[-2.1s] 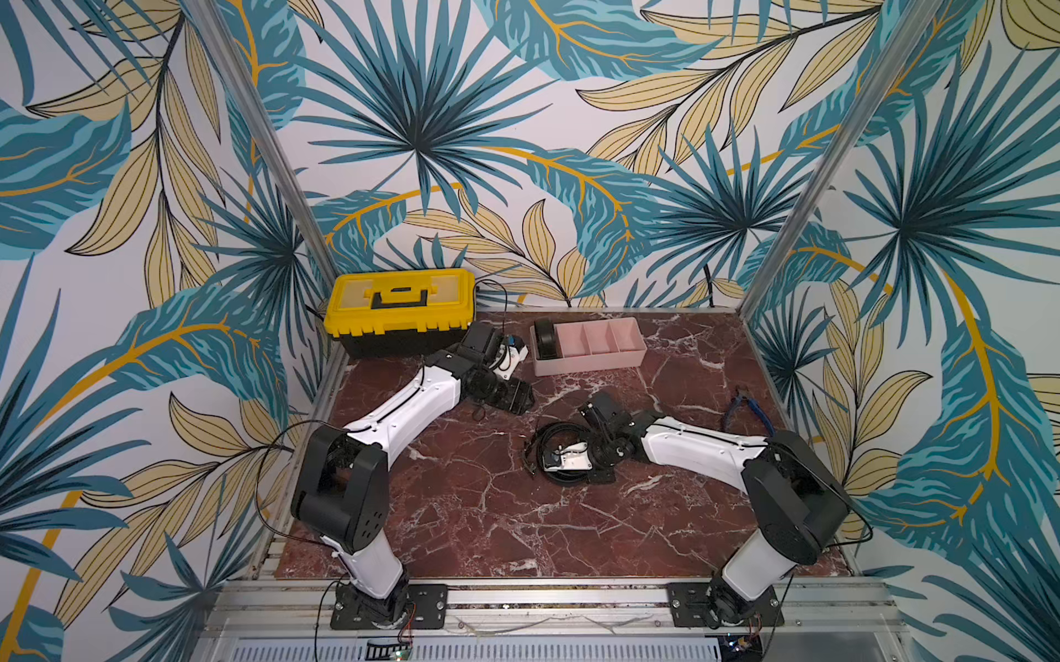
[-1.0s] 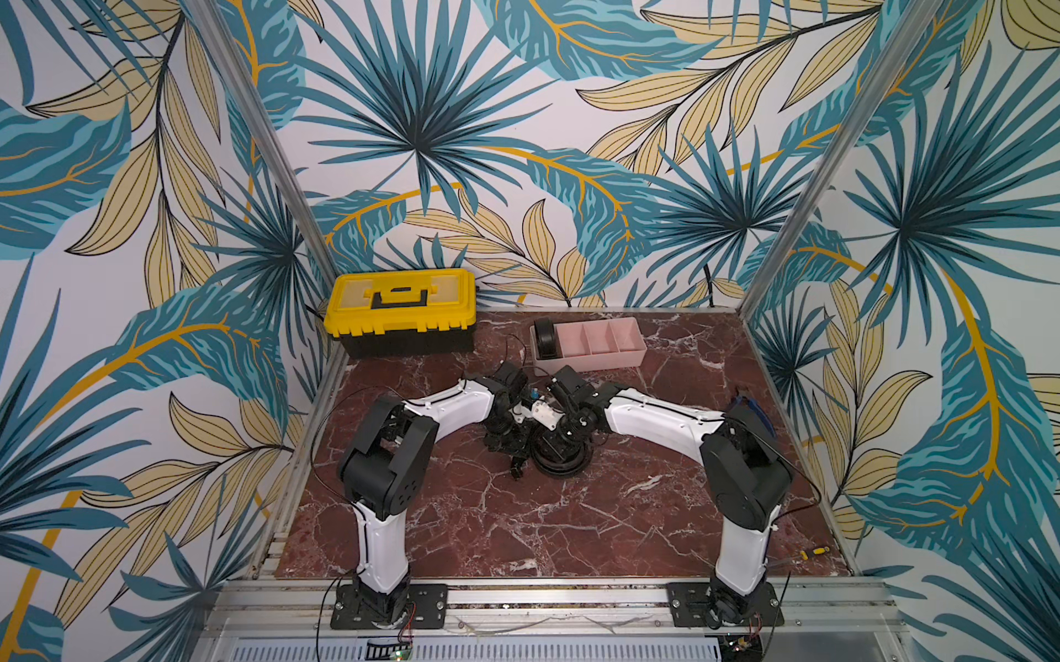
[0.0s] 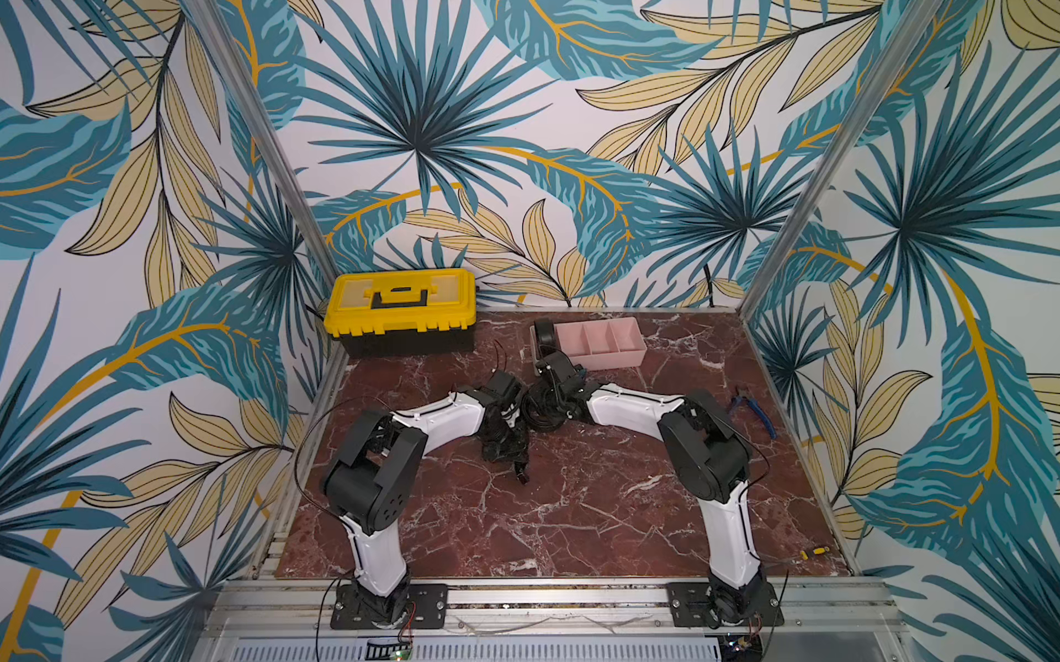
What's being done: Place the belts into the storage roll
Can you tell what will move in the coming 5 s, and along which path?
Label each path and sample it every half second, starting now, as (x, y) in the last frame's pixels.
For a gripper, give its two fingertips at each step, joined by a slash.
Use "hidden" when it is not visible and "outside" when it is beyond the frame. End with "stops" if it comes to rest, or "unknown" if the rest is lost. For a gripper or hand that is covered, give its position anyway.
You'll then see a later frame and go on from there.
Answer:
large coiled black belt: (540, 415) (533, 415) (534, 413) (535, 411) (536, 410) (538, 411) (540, 412) (542, 408) (544, 399) (553, 406) (564, 418)
robot's left gripper: (523, 463)/(528, 462) (509, 442)/(530, 433) (505, 408)/(524, 403) (512, 423)/(533, 416) (519, 425)/(537, 418) (520, 421)/(531, 417) (521, 418)/(526, 416) (517, 409)/(523, 408) (518, 394)/(523, 396) (531, 380)/(535, 384) (552, 390)/(554, 396)
robot's right gripper: (533, 399)/(533, 399) (535, 401)/(535, 401) (535, 401)/(535, 401) (534, 401)/(534, 401) (534, 400)/(534, 400) (534, 400)/(534, 400) (533, 398)/(535, 403) (557, 368)/(565, 388) (598, 348)/(622, 355) (600, 350)/(631, 342) (589, 384)/(606, 374)

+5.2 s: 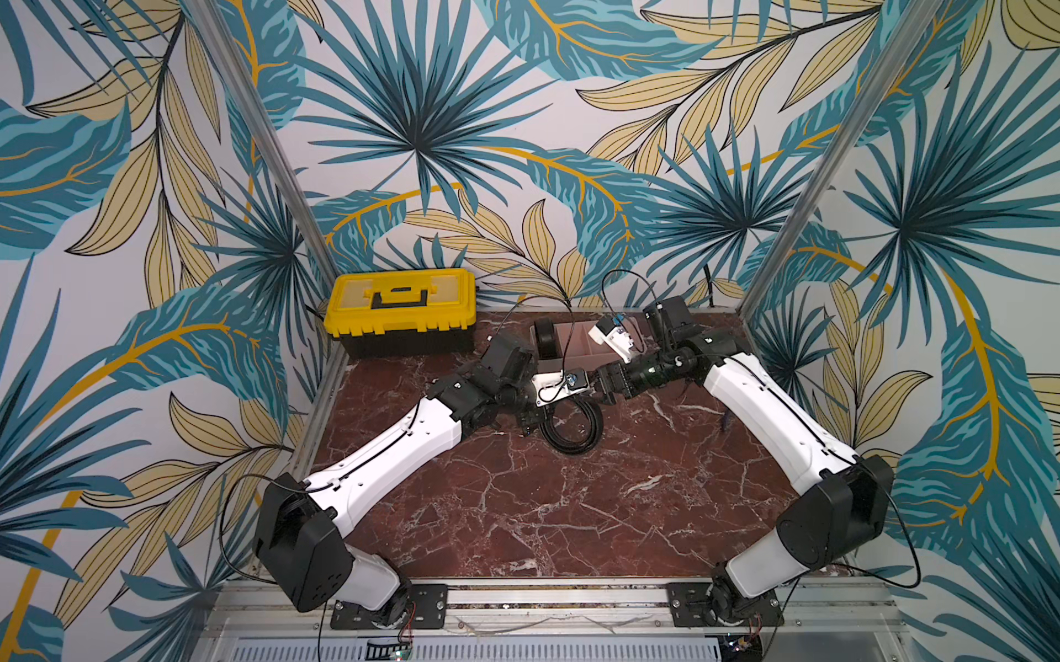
large coiled black belt: (570, 424) (573, 427) (577, 428) (584, 406) (590, 359) (586, 334) (582, 334) (578, 334) stops
robot's left gripper: (559, 395)/(561, 402) (563, 399)/(565, 405) (566, 399)/(567, 406) (552, 370)/(562, 403) (492, 331)/(518, 359) (483, 352)/(511, 377) (484, 355)/(512, 379) (485, 358)/(512, 382) stops
robot's right gripper: (576, 396)/(594, 387) (569, 410)/(582, 403) (571, 417)/(575, 414) (575, 407)/(582, 403) (589, 333)/(599, 328) (581, 318)/(591, 315) (578, 324)/(588, 323) (573, 322)/(583, 321) (573, 325)/(583, 324) stops

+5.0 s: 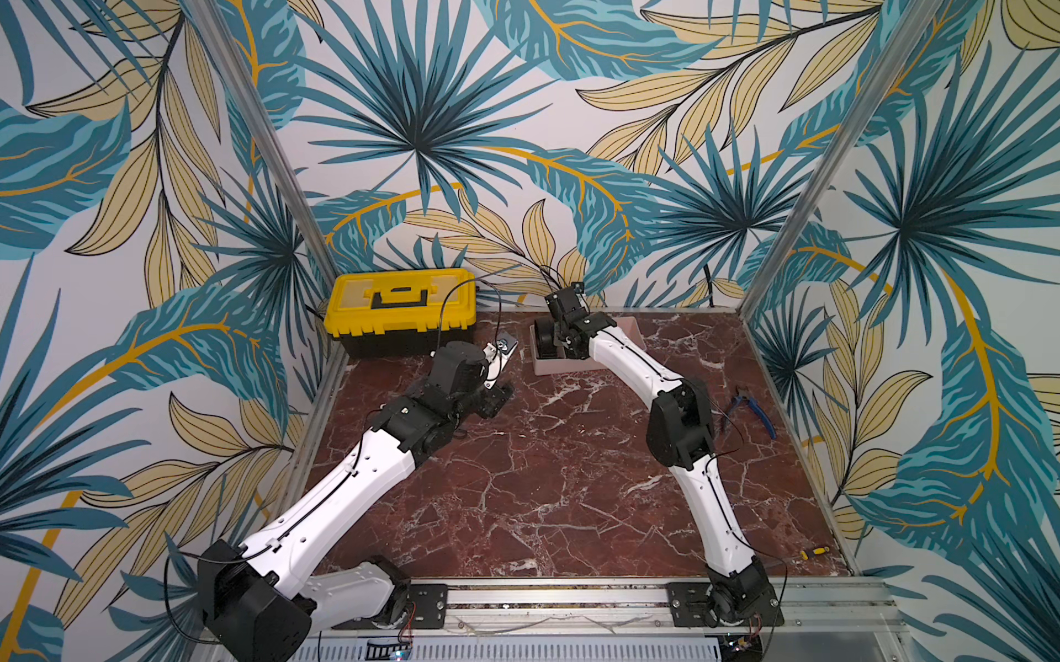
robot's left gripper: (479, 362)/(507, 384) (478, 367)/(506, 388) (478, 369)/(506, 390) (479, 370)/(506, 391) (479, 370)/(507, 391) (452, 354)/(492, 377) (404, 379)/(445, 384) (407, 395)/(442, 396) stops
robot's right gripper: (572, 332)/(582, 332) (566, 351)/(582, 349) (565, 352)/(583, 348) (564, 347)/(586, 343) (573, 317)/(600, 313) (595, 306)/(637, 296) (668, 397)/(713, 392) (668, 402)/(709, 401) (671, 396)/(710, 396) (696, 319)/(737, 330) (596, 294)/(613, 300)

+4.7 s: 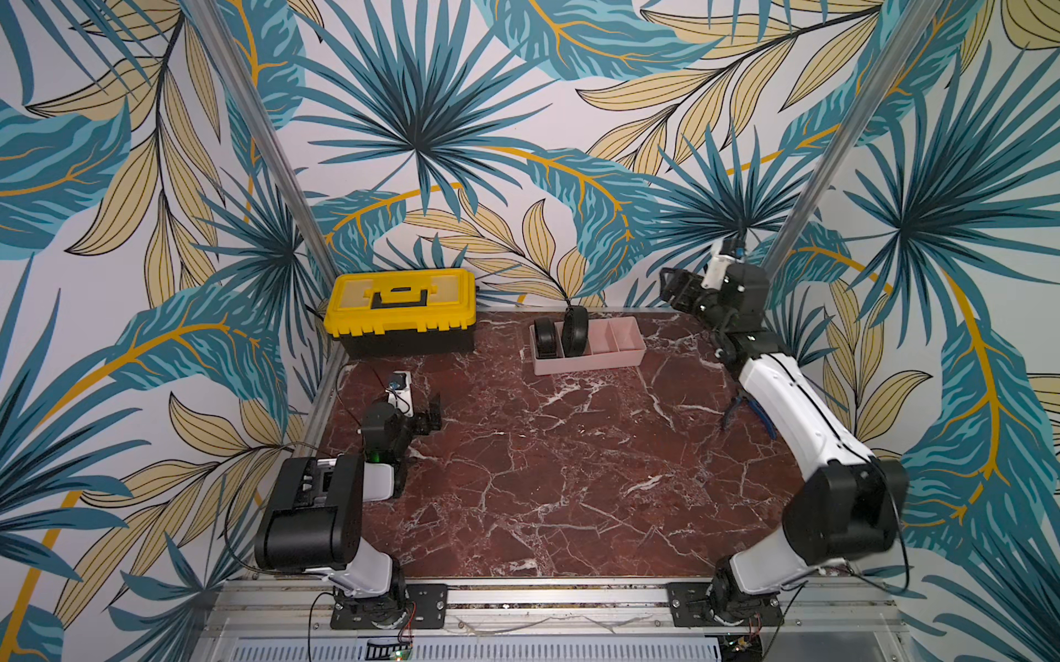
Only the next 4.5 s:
robot's right gripper: (663, 273)/(694, 282) (581, 308)/(594, 314) (579, 309)/(587, 313) (573, 316)/(580, 319) (573, 321)/(583, 326) (571, 315)/(589, 322) (605, 302)/(641, 303) (667, 396)/(710, 395) stops

